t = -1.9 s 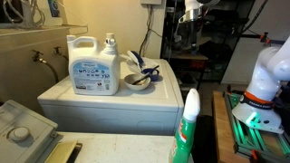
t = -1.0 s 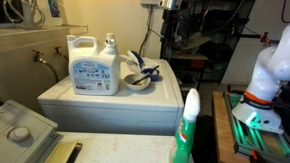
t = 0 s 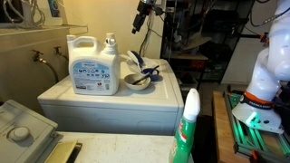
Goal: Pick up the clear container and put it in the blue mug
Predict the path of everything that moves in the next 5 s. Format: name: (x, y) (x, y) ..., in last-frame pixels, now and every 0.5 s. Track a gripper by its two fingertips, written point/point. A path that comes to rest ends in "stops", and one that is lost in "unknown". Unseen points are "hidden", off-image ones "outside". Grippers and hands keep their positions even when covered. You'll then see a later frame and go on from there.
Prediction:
gripper: (137, 31)/(134, 34) (119, 37)/(119, 38) (117, 44)/(121, 44) (116, 42)/(122, 43) (115, 48)/(125, 50) (113, 47)/(123, 49) stops

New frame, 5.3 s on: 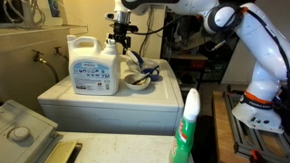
clear container: hidden hidden hidden hidden hidden (120, 47) (122, 47) (126, 48) (130, 49) (135, 50) (146, 55)
gripper: (113, 52)/(124, 55) (107, 57)/(118, 61) (105, 61)/(117, 65) (106, 65)/(115, 68) (111, 66)/(118, 67) (113, 50)/(120, 52) (122, 38)/(129, 38) (128, 45)/(132, 45) (124, 45)/(128, 46) (131, 47)/(136, 47) (143, 54)/(146, 53)

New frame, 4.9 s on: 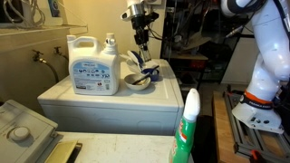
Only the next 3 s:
clear container: (145, 53) (150, 61) (152, 64) (151, 64) (153, 66) (155, 70) (156, 71)
gripper: (142, 51)/(146, 51) (147, 61)/(149, 61) (154, 65)/(155, 66) (149, 61)/(151, 63) (150, 62)/(153, 64) (153, 65)/(155, 68) (152, 61)/(156, 65)

